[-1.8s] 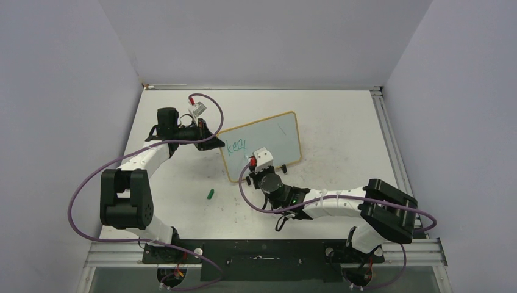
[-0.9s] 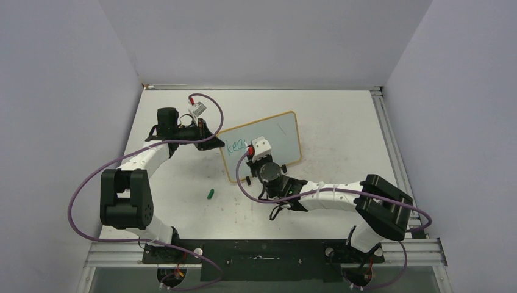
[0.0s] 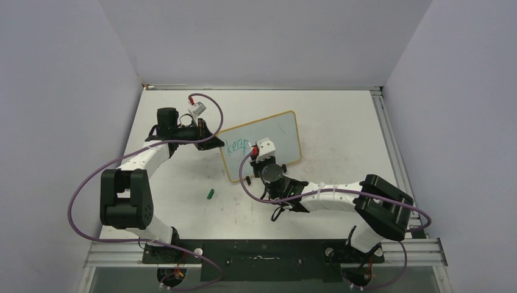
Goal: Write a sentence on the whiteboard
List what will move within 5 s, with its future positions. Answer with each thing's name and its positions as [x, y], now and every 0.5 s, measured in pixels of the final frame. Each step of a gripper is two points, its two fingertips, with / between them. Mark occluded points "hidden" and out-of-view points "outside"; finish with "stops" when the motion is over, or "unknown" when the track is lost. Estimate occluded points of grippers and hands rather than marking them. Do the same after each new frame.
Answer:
robot's right gripper: [253, 153]/[257, 152] [251, 157]/[254, 156] [249, 160]/[252, 158] [252, 155]/[255, 153] [261, 148]/[265, 147] [261, 151]/[264, 149] [262, 160]/[265, 158] [263, 162]/[266, 160] [261, 150]/[265, 148] stops

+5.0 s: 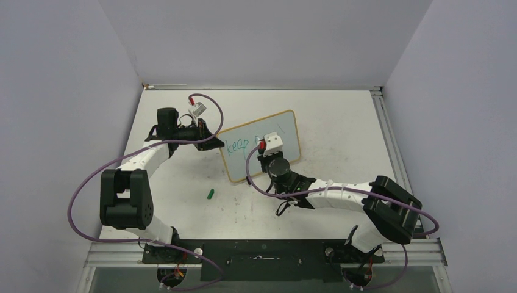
white marker pen: [262, 146] [263, 147] [262, 150] [265, 150] [265, 147] [265, 147] [266, 149] [267, 146] [268, 144] [270, 147] [276, 144]
robot's right gripper: [262, 148]/[266, 147] [264, 151]/[267, 149] [261, 154]/[265, 152] [266, 152]/[270, 151] [267, 148]/[270, 147] [266, 148]/[269, 146] [268, 153]/[271, 152] [270, 148]/[273, 147] [270, 146]/[273, 145] [271, 152]/[274, 151] [276, 148]/[280, 147]

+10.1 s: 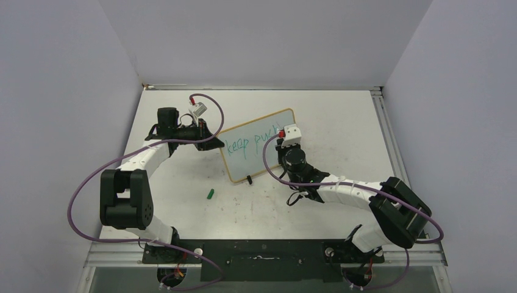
white marker pen: [279, 136] [281, 140] [284, 138] [284, 134] [285, 137] [285, 137] [283, 131] [284, 131] [290, 131] stops
robot's right gripper: [280, 142]/[284, 141] [282, 148]/[286, 147] [284, 145]/[288, 144] [284, 141]/[288, 141] [286, 147]/[289, 146] [287, 145]/[290, 144] [283, 138]/[286, 137] [285, 138]/[288, 138] [291, 140]/[294, 139] [289, 142]/[293, 141] [290, 146]/[293, 145]

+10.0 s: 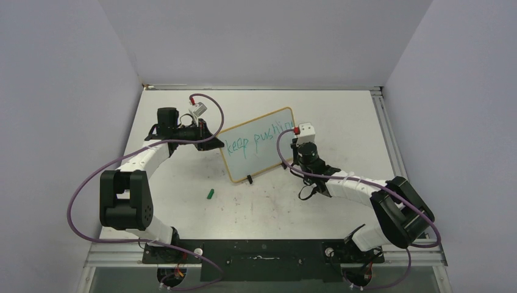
white marker pen: [295, 134] [289, 140] [299, 134] [297, 139] [289, 159] [274, 171] [262, 170] [255, 164] [252, 164] [252, 170] [251, 172]
robot's right gripper: [296, 147]/[299, 146] [290, 156]/[293, 155] [299, 135]/[303, 134] [295, 144]/[298, 143] [288, 165]/[291, 164] [272, 183]/[275, 181] [262, 179]/[265, 177] [257, 175]/[260, 174] [256, 177]/[258, 175] [258, 187]/[261, 185] [257, 186]/[259, 184]

